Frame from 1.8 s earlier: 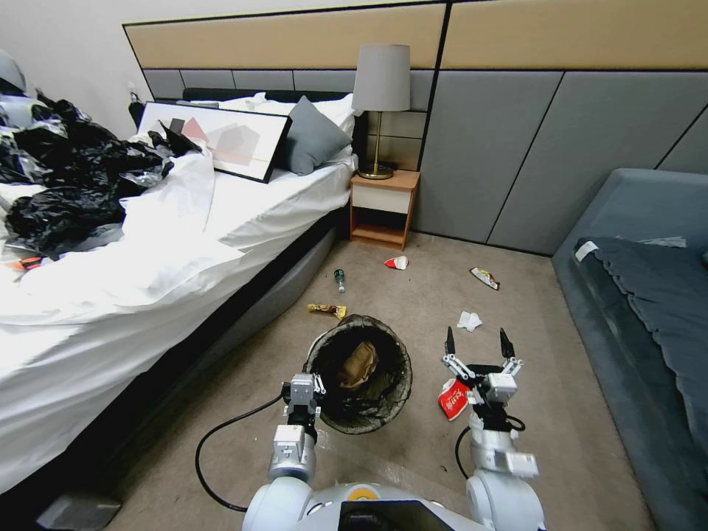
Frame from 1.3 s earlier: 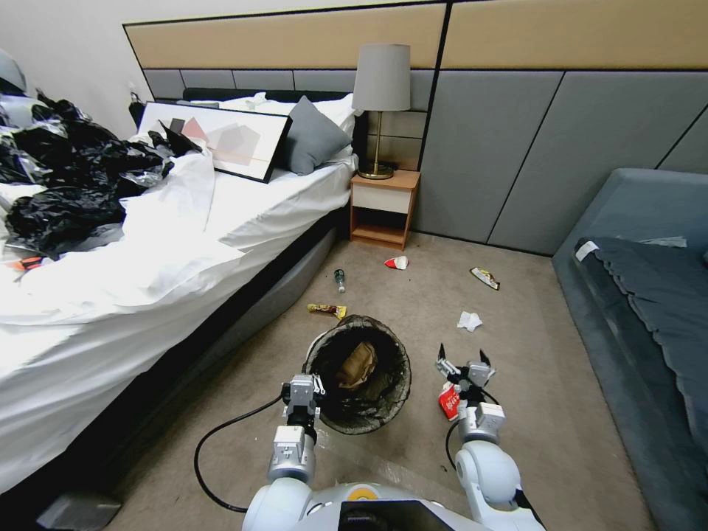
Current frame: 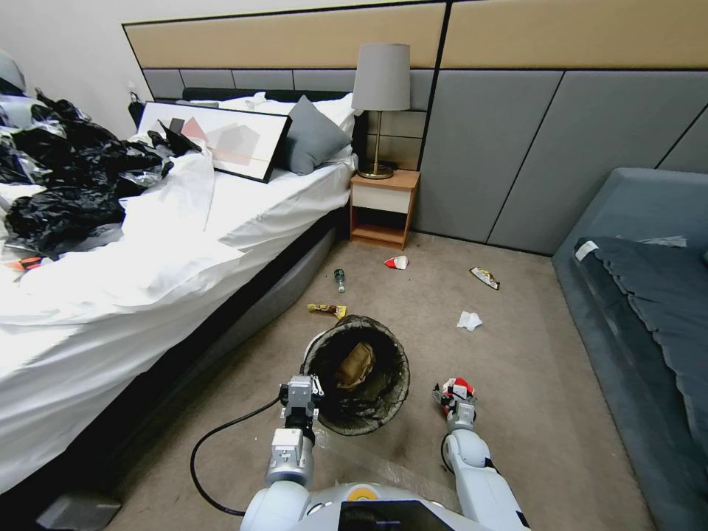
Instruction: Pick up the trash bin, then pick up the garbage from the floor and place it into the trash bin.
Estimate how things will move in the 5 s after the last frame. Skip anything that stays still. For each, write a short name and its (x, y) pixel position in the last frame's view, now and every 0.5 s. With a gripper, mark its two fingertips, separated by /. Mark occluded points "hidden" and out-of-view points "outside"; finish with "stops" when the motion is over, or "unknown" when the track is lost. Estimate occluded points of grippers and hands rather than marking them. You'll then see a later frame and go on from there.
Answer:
flattened red and white paper cup: (455, 398) (455, 398) (455, 396) (456, 395) (458, 380) (464, 344) (441, 298) (381, 346) (348, 373) (358, 367) (358, 368)
robot's right gripper: (466, 391)/(438, 385) (462, 386)/(438, 381) (456, 389)/(447, 386) (454, 389)/(453, 389) (456, 382)/(455, 382) (462, 327)/(462, 327) (424, 297)/(424, 297) (347, 364)/(347, 364) (343, 378)/(343, 378) (359, 365)/(359, 365) (367, 355)/(353, 369)

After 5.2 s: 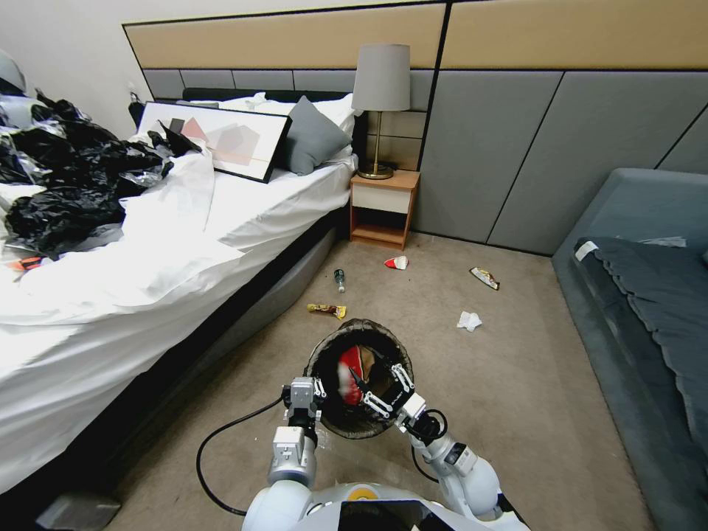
flattened red and white paper cup: (351, 375) (335, 375) stops
crumpled white tissue: (469, 321) (469, 321) (469, 321) (469, 321) (469, 321) (472, 327) (480, 344) (488, 361) hidden hidden (509, 399)
robot's right gripper: (372, 351)/(350, 373) (380, 348)/(346, 383) (434, 313)/(385, 335) (504, 321)/(449, 325) (503, 343)/(452, 343) (503, 344)/(453, 343) (513, 341)/(463, 339) (511, 340)/(462, 338) (511, 340)/(461, 338) (517, 334)/(465, 334) (542, 322)/(489, 316)

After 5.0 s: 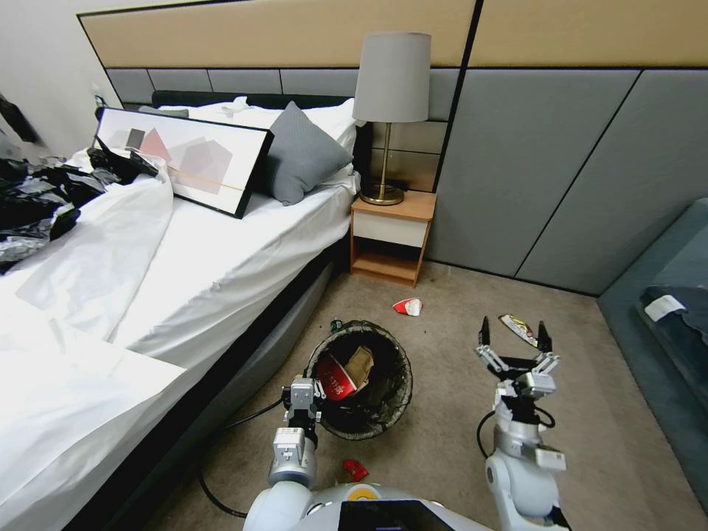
robot's right gripper: (542, 322)/(489, 316) (541, 342)/(497, 332) (530, 373)/(492, 364) (520, 388)/(485, 380) (511, 396)/(479, 388) (510, 395)/(479, 387) (514, 399)/(483, 391) (523, 403)/(492, 394) (522, 410)/(491, 399) (519, 412)/(496, 403) (511, 412)/(499, 407)

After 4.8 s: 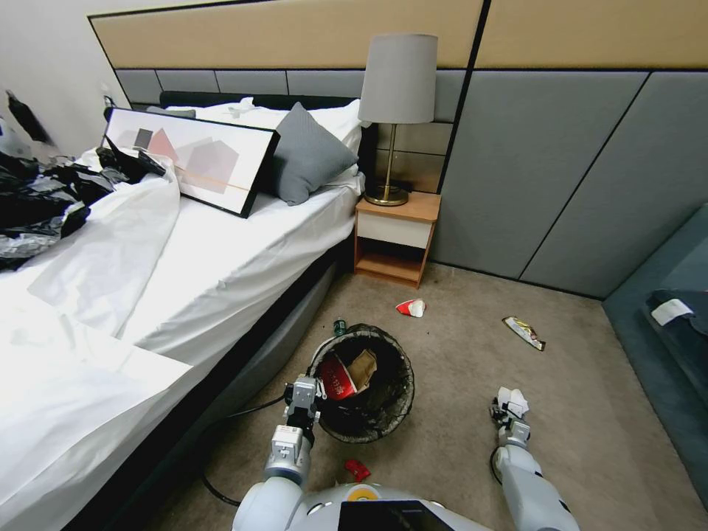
crumpled white tissue: (512, 402) (512, 403) (513, 400) (511, 387) (488, 324) (402, 302) (382, 332) (362, 362) (356, 381) (358, 393) (362, 396)
robot's right gripper: (514, 412)/(497, 405) (509, 412)/(503, 410) (509, 413)/(509, 413) (509, 391)/(509, 391) (487, 327)/(486, 327) (408, 320)/(407, 320) (356, 365)/(356, 365) (358, 384)/(358, 384) (368, 384)/(366, 387) (380, 376)/(362, 397) (390, 371)/(361, 404)

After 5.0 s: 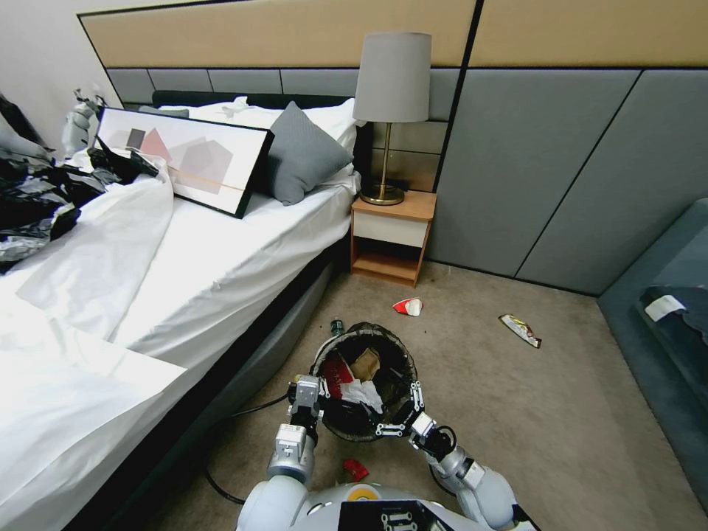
robot's right gripper: (390, 371)/(361, 404) (429, 329)/(387, 353) (502, 338)/(455, 339) (519, 365)/(473, 362) (516, 362)/(470, 360) stops

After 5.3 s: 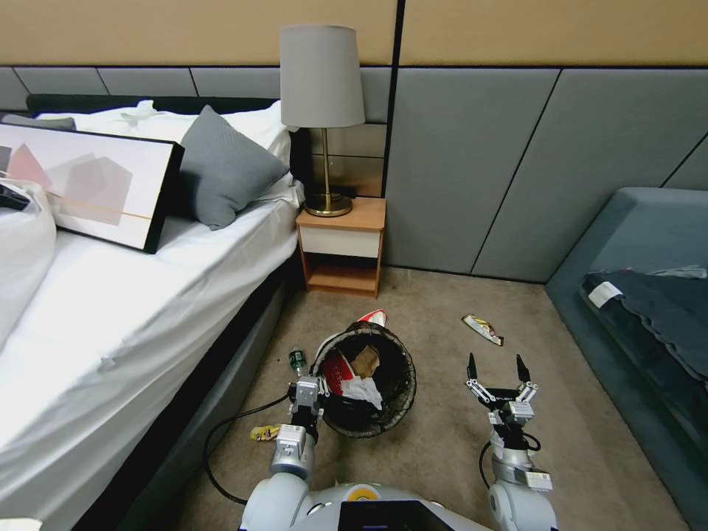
robot's right gripper: (516, 356)/(470, 355) (517, 356)/(471, 355) (516, 356)/(470, 356) (515, 356)/(470, 355) (516, 356)/(471, 355) (517, 355)/(472, 354) (516, 354)/(471, 354) (517, 354)/(472, 353) (519, 348)/(473, 348) (531, 337)/(483, 338) (551, 325)/(505, 327)

